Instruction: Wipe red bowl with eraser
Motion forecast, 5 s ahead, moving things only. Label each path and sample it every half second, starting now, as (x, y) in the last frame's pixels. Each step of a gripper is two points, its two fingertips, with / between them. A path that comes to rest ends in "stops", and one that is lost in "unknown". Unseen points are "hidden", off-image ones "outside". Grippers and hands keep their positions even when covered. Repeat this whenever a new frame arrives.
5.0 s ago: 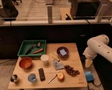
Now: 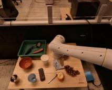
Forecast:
robot's right gripper: (62, 65)/(53, 56) (60, 65)/(51, 56) (59, 65)/(50, 57) (57, 66)/(48, 57) (56, 66)/(47, 58) (53, 65)/(43, 58) (47, 66)/(35, 62) (49, 71)/(37, 68) (49, 72)/(37, 70) (49, 72)/(37, 71) (50, 73)/(38, 72)

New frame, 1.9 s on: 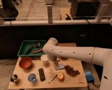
robot's right gripper: (56, 66)/(47, 58) (54, 66)/(44, 58) (48, 66)/(36, 61) (48, 70)/(36, 67) (49, 72)/(37, 70) (49, 72)/(37, 71) (50, 72)/(38, 71) (50, 73)/(38, 72) (50, 73)/(38, 71) (51, 74)/(39, 73) (51, 74)/(39, 74)

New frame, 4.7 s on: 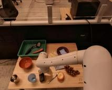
black eraser: (42, 76) (42, 76) (43, 76) (43, 76) (44, 76) (44, 75) (45, 75) (45, 75) (45, 74) (44, 73) (39, 70)
robot's right gripper: (51, 74)/(39, 74) (50, 74)/(38, 74) (50, 73)/(38, 72) (50, 74)/(37, 74) (49, 75)/(38, 76) (46, 75)/(40, 75) (45, 75)/(42, 75) (45, 74)/(43, 74) (45, 74)/(42, 74) (43, 73)/(42, 73) (37, 70)/(36, 70)

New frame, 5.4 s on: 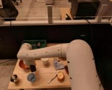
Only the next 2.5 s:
black eraser: (32, 67) (29, 64) (28, 62) (27, 61) (26, 61) (24, 61)
robot's right gripper: (31, 66)/(30, 66) (28, 63)/(27, 64) (27, 62)/(26, 62) (27, 61)/(26, 62) (25, 62)/(24, 62) (23, 62)/(22, 63)

